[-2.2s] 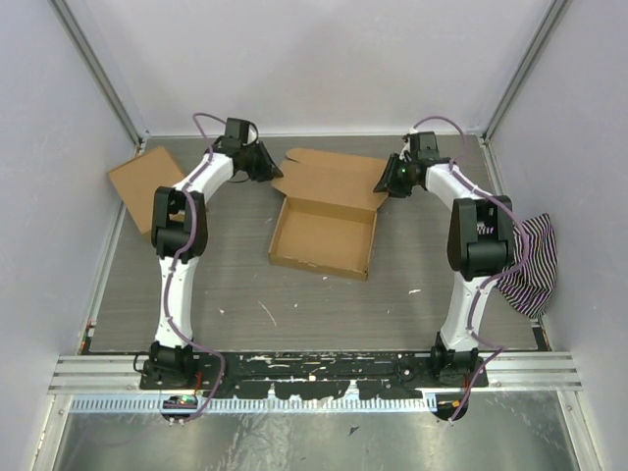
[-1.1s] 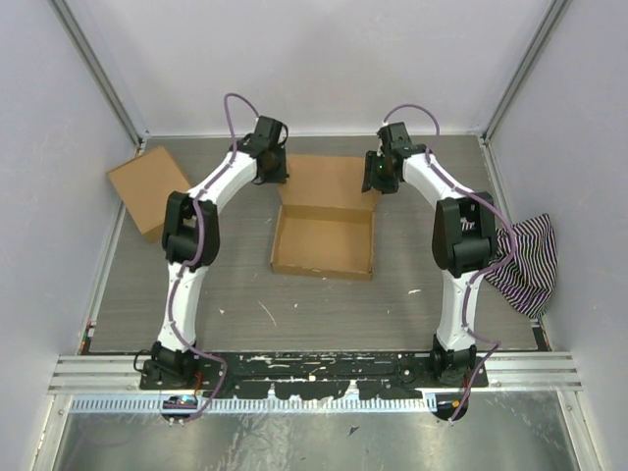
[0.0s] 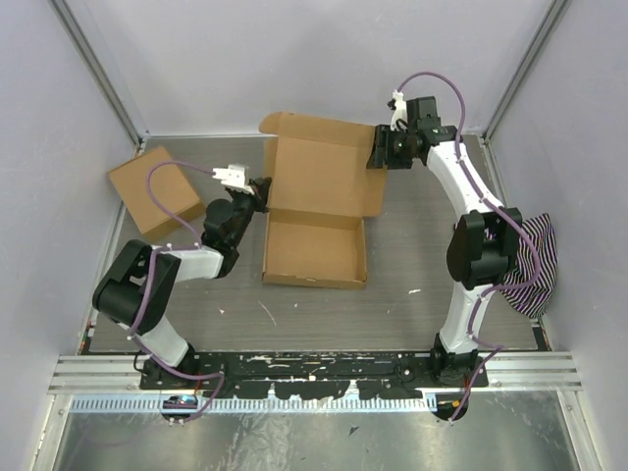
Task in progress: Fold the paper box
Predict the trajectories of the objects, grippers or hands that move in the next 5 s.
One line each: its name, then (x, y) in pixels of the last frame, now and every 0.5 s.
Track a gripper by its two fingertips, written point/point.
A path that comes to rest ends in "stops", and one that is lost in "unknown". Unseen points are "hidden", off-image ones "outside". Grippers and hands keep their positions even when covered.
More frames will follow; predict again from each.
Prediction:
brown cardboard box: (320, 199) (318, 195) (318, 193) (323, 196) (329, 199) (329, 200) (328, 202) (328, 205) stops
robot's left gripper: (268, 176)/(268, 176) (273, 174)/(277, 175) (256, 150)/(272, 154) (264, 139)/(285, 147) (261, 149)/(281, 155) (275, 143)/(285, 147) (278, 146)/(281, 147) (268, 148)/(284, 154) (264, 152)/(275, 155) (270, 158)/(275, 159) (280, 168)/(284, 169)
robot's right gripper: (368, 166)/(383, 167) (380, 165)/(380, 165) (386, 168)/(386, 168) (391, 162)/(391, 162) (390, 166)/(390, 166) (387, 169)/(388, 169) stops

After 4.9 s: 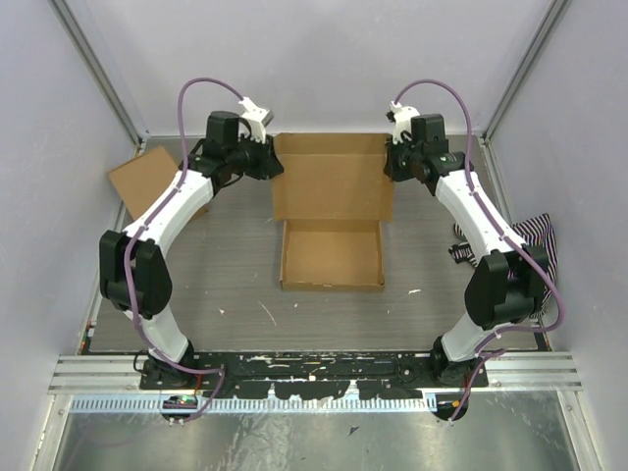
brown cardboard box: (332, 209) (330, 205) (327, 197) (324, 187) (321, 198) (321, 217) (320, 236) (319, 255) (317, 262) (313, 266) (310, 270)
robot's left gripper: (278, 167)/(283, 168) (280, 163)/(280, 163) (278, 147)/(278, 147) (278, 136)/(278, 136) (273, 159)/(273, 159) (273, 178)/(273, 178) (270, 200)/(270, 200) (268, 223)/(268, 223) (237, 238)/(256, 239) (232, 223)/(254, 223) (258, 222)/(279, 221)
robot's right gripper: (385, 171)/(386, 171) (384, 168)/(385, 168) (379, 151)/(379, 151) (376, 144)/(376, 144) (370, 164)/(371, 164) (367, 182)/(373, 182) (366, 218)/(380, 218) (393, 233)/(412, 234) (372, 227)/(389, 228) (356, 233)/(372, 235) (352, 270)/(382, 279)

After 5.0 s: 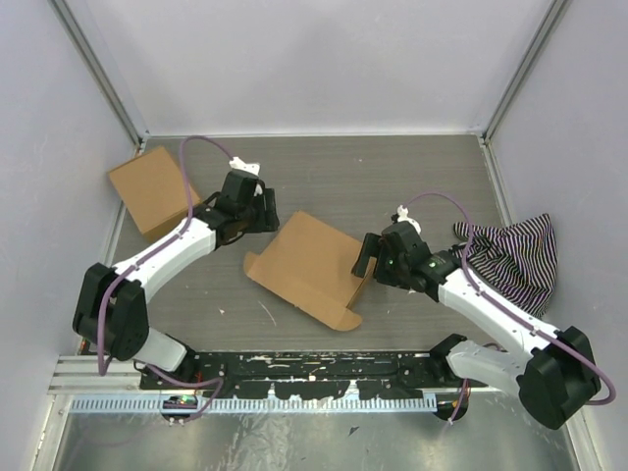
brown cardboard box: (310, 270) (312, 260) (314, 248) (323, 219) (326, 205) stops
robot's left gripper: (257, 222)/(278, 222) (268, 227)/(286, 227) (274, 222)/(291, 221) (279, 191)/(298, 189) (247, 188)/(270, 184) (255, 217)/(275, 212) (270, 225)/(289, 222) (271, 227)/(290, 226) (275, 230)/(293, 229) stops
robot's right gripper: (353, 270)/(383, 279) (341, 264)/(369, 273) (342, 224)/(366, 233) (346, 188)/(369, 196) (370, 162)/(398, 170) (351, 226)/(378, 232) (356, 221)/(385, 225) (354, 227)/(383, 229) (349, 235)/(375, 236) stops

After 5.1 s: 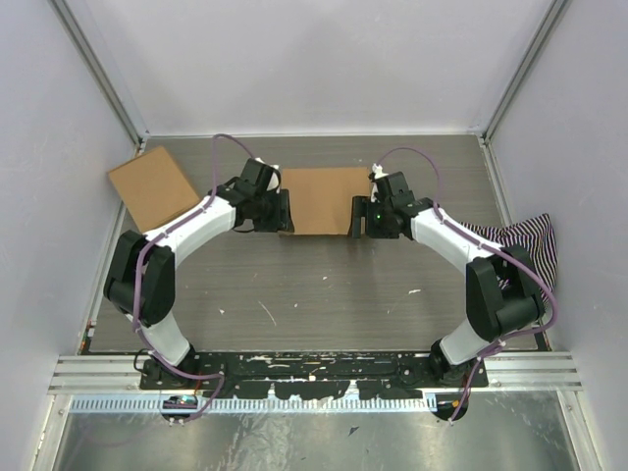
brown cardboard box: (325, 201) (325, 202) (326, 204) (326, 204) (327, 203) (328, 202) (330, 201) (331, 201) (332, 201) (333, 196) (330, 188)
robot's left gripper: (279, 230)/(294, 229) (278, 232)/(293, 231) (281, 236)/(294, 235) (283, 235)/(295, 233) (284, 233)/(296, 232) (284, 229)/(296, 227) (287, 230)/(298, 227) (276, 230)/(287, 228) (307, 173)/(318, 171) (330, 193)/(338, 191) (336, 209)/(343, 208)
robot's right gripper: (349, 235)/(373, 236) (351, 236)/(375, 237) (351, 237)/(376, 237) (354, 237)/(378, 236) (354, 236)/(379, 236) (355, 235)/(379, 235) (356, 234)/(381, 234) (361, 238)/(383, 238) (372, 240)/(372, 240) (365, 232)/(365, 232) (343, 220)/(344, 220)

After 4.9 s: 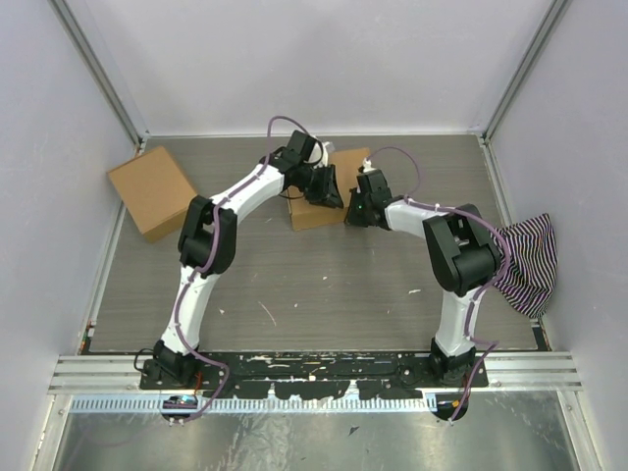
brown cardboard box: (331, 189) (323, 181) (326, 182) (329, 183) (335, 187) (346, 199) (356, 211) stops
robot's left gripper: (336, 207)/(342, 207) (334, 222)/(340, 222) (313, 158)/(323, 156) (312, 165)/(323, 163) (327, 179)/(336, 179) (349, 205)/(357, 207) (350, 207)/(357, 208) (350, 207)/(357, 208) (349, 211)/(354, 212) stops
robot's right gripper: (345, 221)/(346, 221) (339, 220)/(339, 220) (355, 199)/(355, 199) (362, 207)/(362, 207) (372, 210)/(372, 210) (394, 226)/(394, 226) (365, 251)/(365, 251) (343, 249)/(343, 249) (336, 244)/(336, 244) (385, 235)/(385, 235) (391, 245)/(391, 245)

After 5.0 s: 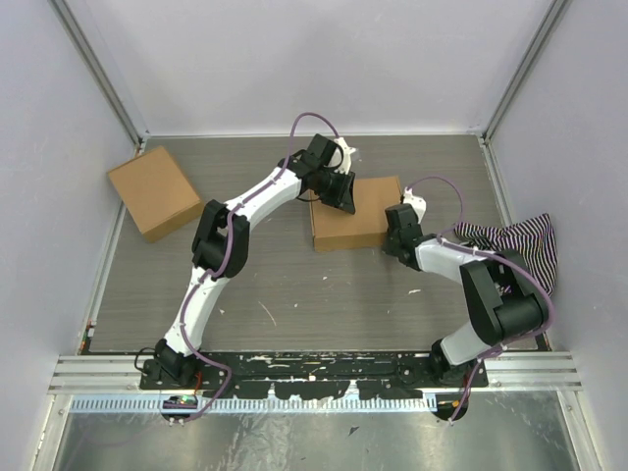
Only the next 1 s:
robot's left gripper: (349, 212)/(353, 213) (341, 212)/(351, 215) (299, 193)/(322, 200)
robot's right gripper: (390, 245)/(390, 245) (388, 237)/(388, 237) (385, 229)/(412, 235)

